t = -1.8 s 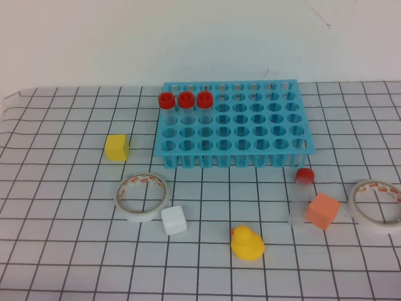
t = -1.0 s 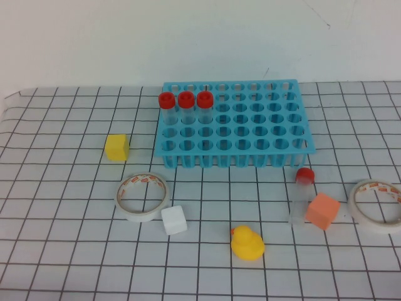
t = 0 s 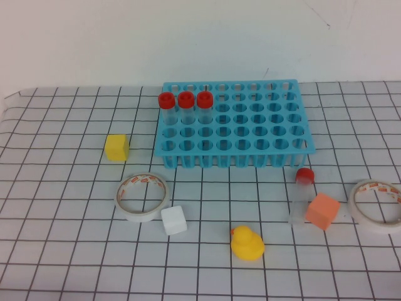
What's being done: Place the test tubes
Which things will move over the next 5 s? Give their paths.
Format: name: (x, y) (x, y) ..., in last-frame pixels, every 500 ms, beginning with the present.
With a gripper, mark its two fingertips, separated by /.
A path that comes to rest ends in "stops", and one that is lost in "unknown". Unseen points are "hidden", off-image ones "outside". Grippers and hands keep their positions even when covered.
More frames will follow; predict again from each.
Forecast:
clear test tube with red cap: (301, 197) (301, 197) (301, 197) (301, 197) (301, 197) (301, 197) (301, 197) (301, 197) (291, 197) (284, 196) (277, 196)
right gripper: outside outside outside outside outside (326, 176)/(323, 166) (285, 189)/(275, 179) (293, 192)/(275, 180) (278, 201)/(261, 187) (278, 206)/(260, 193) (278, 210)/(258, 199)

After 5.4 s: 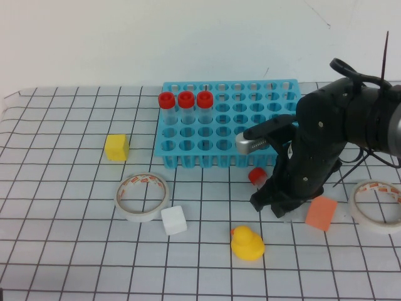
clear test tube with red cap: (272, 196) (259, 151) (146, 51) (48, 79) (43, 130) (39, 164) (40, 172) (44, 175) (54, 156) (107, 73) (189, 46)
left gripper: outside outside outside outside outside (26, 147)/(11, 140) (23, 149)/(11, 144) (32, 155)/(18, 146) (43, 136)/(27, 125) (98, 46)/(75, 33) (187, 18)/(169, 10)
right gripper: (278, 213)/(258, 204) (269, 175)/(258, 161) (162, 88)/(175, 64) (71, 125)/(80, 92) (64, 168)/(69, 137) (60, 196)/(62, 165) (61, 202)/(62, 170) (109, 188)/(109, 161) (201, 152)/(199, 132) outside outside

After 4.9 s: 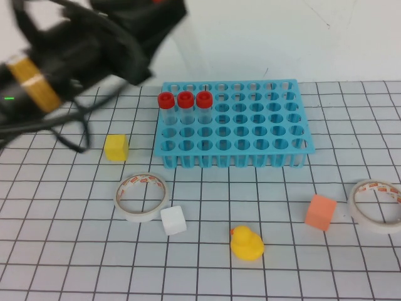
clear test tube with red cap: (184, 39) (211, 77) (217, 83) (219, 92) (233, 102) (225, 93) (225, 96) stops
left gripper: (180, 9)/(162, 1) (216, 55)/(198, 45) (224, 63)/(207, 53) (226, 75)/(211, 64) (245, 85)/(229, 73) (236, 75)/(220, 65) (237, 79)/(221, 69) stops

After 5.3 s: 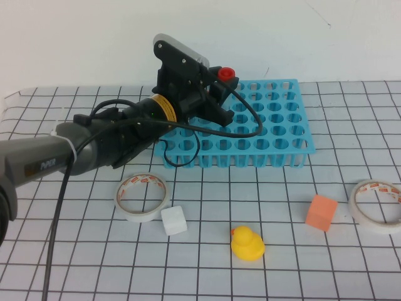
clear test tube with red cap: (224, 97) (224, 100) (224, 103) (223, 107) (222, 110) stops

